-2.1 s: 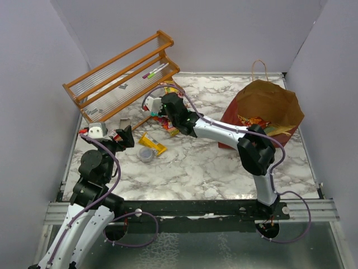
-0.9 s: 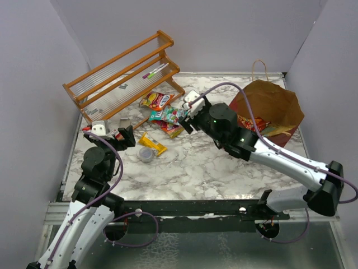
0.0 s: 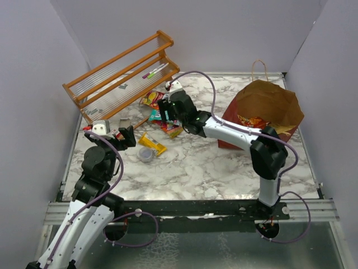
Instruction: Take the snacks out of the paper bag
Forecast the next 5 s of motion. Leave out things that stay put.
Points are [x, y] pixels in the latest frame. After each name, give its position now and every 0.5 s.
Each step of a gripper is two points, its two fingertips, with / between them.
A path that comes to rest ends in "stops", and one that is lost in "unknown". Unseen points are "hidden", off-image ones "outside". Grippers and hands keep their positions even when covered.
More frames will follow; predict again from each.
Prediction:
orange and pink candy packet: [156, 100] [156, 100] [156, 100] [158, 100] [169, 102] [181, 105] [186, 105] [189, 106] stops
robot's right gripper: [161, 111]/[174, 106] [162, 102]/[172, 103] [159, 101]/[169, 103] [165, 103]/[165, 103] [183, 101]/[184, 101] [190, 110]/[192, 110] [181, 104]/[192, 104] [215, 101]/[233, 93] [265, 116]/[286, 122] [265, 137]/[280, 145] [264, 120]/[277, 128]

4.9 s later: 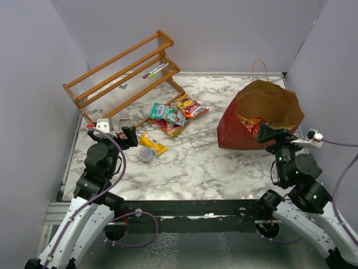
red and brown paper bag: [260, 118] [260, 118] [251, 120] [246, 158] [230, 134] [232, 129] [233, 137] [233, 146] [234, 149] [234, 149] [231, 148]
gold and teal chips bag: [274, 131] hidden hidden hidden hidden hidden hidden [249, 152] [249, 153] [249, 156] [246, 155]
red snack bag: [253, 125] [253, 125] hidden hidden hidden hidden hidden [227, 154] [227, 155] [227, 156] [224, 154]
robot's left gripper: [112, 127]/[134, 126] [112, 127]/[133, 126] [111, 127]/[133, 126] [114, 127]/[136, 126] [118, 127]/[139, 127] [121, 127]/[142, 128] [141, 126]/[158, 127] [171, 111]/[185, 113] [206, 100]/[218, 102] [222, 95]/[222, 95] [217, 97]/[217, 97]
robot's right gripper: [263, 122]/[276, 129] [271, 118]/[273, 120] [277, 103]/[278, 103] [262, 104]/[262, 104] [240, 88]/[240, 88] [229, 100]/[229, 100] [229, 125]/[229, 125] [254, 147]/[254, 147] [262, 147]/[263, 148] [265, 148]/[269, 152] [264, 140]/[266, 144]

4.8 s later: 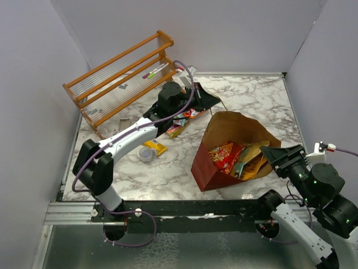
red and brown paper bag: [233, 150] [229, 144] [225, 142] [225, 142] [219, 139] [225, 131] [236, 126] [235, 129] [229, 135] [229, 138] [230, 141]
gold and teal chips bag: [248, 159] [243, 151] [241, 145] [239, 144] [237, 133] [234, 117] [240, 115] [237, 120] [229, 125] [230, 131] [234, 137]
orange chips bag: [253, 167] [249, 157] [248, 150] [246, 150] [245, 136] [244, 117] [247, 113] [243, 118] [237, 123] [238, 128] [242, 133]
red snack bag: [226, 157] [221, 152] [218, 149] [217, 149] [217, 144] [223, 134] [235, 135] [236, 138] [231, 142] [231, 146] [233, 150]
robot's left gripper: [219, 98]/[219, 98] [217, 96]/[218, 96] [208, 98]/[208, 98] [205, 97]/[206, 97] [205, 98]/[205, 98] [204, 103]/[205, 103] [213, 128]/[213, 128] [198, 144]/[207, 147] [177, 125]/[192, 143] [213, 123]/[216, 145] [233, 123]/[229, 142]
robot's right gripper: [262, 146]/[266, 152] [261, 131]/[261, 132] [262, 125]/[265, 129] [248, 126]/[251, 133] [250, 113]/[250, 113] [255, 87]/[255, 87] [256, 81]/[256, 81] [231, 106]/[231, 105] [227, 108]/[228, 108] stops

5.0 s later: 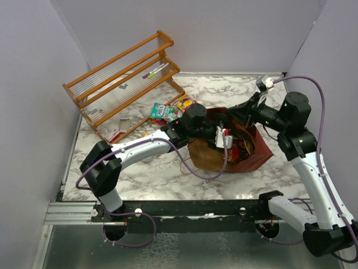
red and brown paper bag: [230, 141] [232, 147] [233, 150] [234, 151] [242, 152] [252, 154] [260, 155] [258, 156] [255, 156] [251, 157] [246, 160]
gold and teal chips bag: [234, 137] [239, 144] [244, 146] [242, 143] [222, 139] [197, 135] [181, 133] [178, 146] [182, 157] [184, 162] [182, 164]
orange chips bag: [242, 133] [244, 137] [246, 138] [247, 137] [254, 138] [263, 139] [271, 141] [266, 140] [260, 140] [253, 140] [245, 143]
red snack bag: [233, 150] [237, 156] [241, 160] [240, 160] [247, 162] [257, 163] [266, 165] [261, 165] [256, 164] [251, 165] [249, 167]
robot's left gripper: [233, 121]/[230, 141] [232, 136]/[229, 148] [234, 145]/[234, 145] [233, 139]/[233, 139] [212, 130]/[212, 130] [153, 110]/[153, 110] [170, 129]/[171, 129] [173, 145]/[174, 145] [169, 152]/[169, 152] [170, 156]/[173, 156] [170, 133]/[186, 140]
robot's right gripper: [227, 110]/[228, 110] [229, 111]/[229, 110] [232, 110]/[233, 110] [234, 110]/[234, 110] [241, 107]/[241, 107] [260, 104]/[261, 104] [278, 109]/[278, 109] [275, 108]/[275, 108] [257, 107]/[257, 107] [254, 108]/[254, 108] [241, 114]/[242, 114]

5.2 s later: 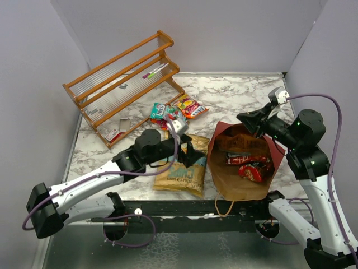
red and brown paper bag: [244, 161] [245, 161] [245, 161] [246, 161] [246, 160] [243, 159] [247, 158] [248, 157] [251, 158] [252, 158] [254, 157]
orange chips bag: [242, 144] [243, 144] [243, 144] [244, 143] [244, 143] [245, 145] [246, 151] [237, 141] [200, 109] [188, 109] [196, 129]
red snack bag: [249, 168] [248, 168] [248, 169] [247, 169] [247, 169] [246, 169] [247, 169] [248, 168] [253, 166] [256, 167] [259, 166]
robot's left gripper: [193, 139]/[205, 153] [235, 146]/[239, 169] [238, 138]/[241, 159] [231, 131]/[234, 150] [231, 139]/[232, 143] [230, 142]/[230, 142] [235, 138]/[235, 138] [213, 124]/[214, 125] [172, 107]/[172, 107] [168, 114]/[169, 114] [184, 133]/[184, 133]
robot's right gripper: [238, 115]/[238, 115] [238, 115]/[239, 115] [239, 116]/[239, 116] [239, 116]/[239, 116] [240, 115]/[241, 115] [246, 112]/[246, 112] [253, 110]/[253, 110] [257, 110]/[257, 110] [256, 111]/[257, 111] [263, 112]/[263, 111] [268, 113]/[269, 112]

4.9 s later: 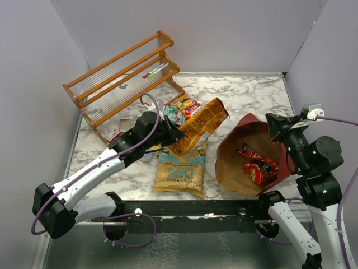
orange chips bag: [197, 128] [189, 142] [175, 145] [178, 143] [176, 142] stops
robot's left gripper: [185, 135]/[185, 134] [177, 151]/[177, 151] [167, 155]/[167, 154] [166, 151]/[167, 151] [156, 147]/[167, 145] [173, 126]/[187, 132] [235, 155]/[238, 178] [250, 155]/[245, 173] [246, 149]/[243, 161] [248, 149]/[247, 153] [246, 146]/[246, 146]

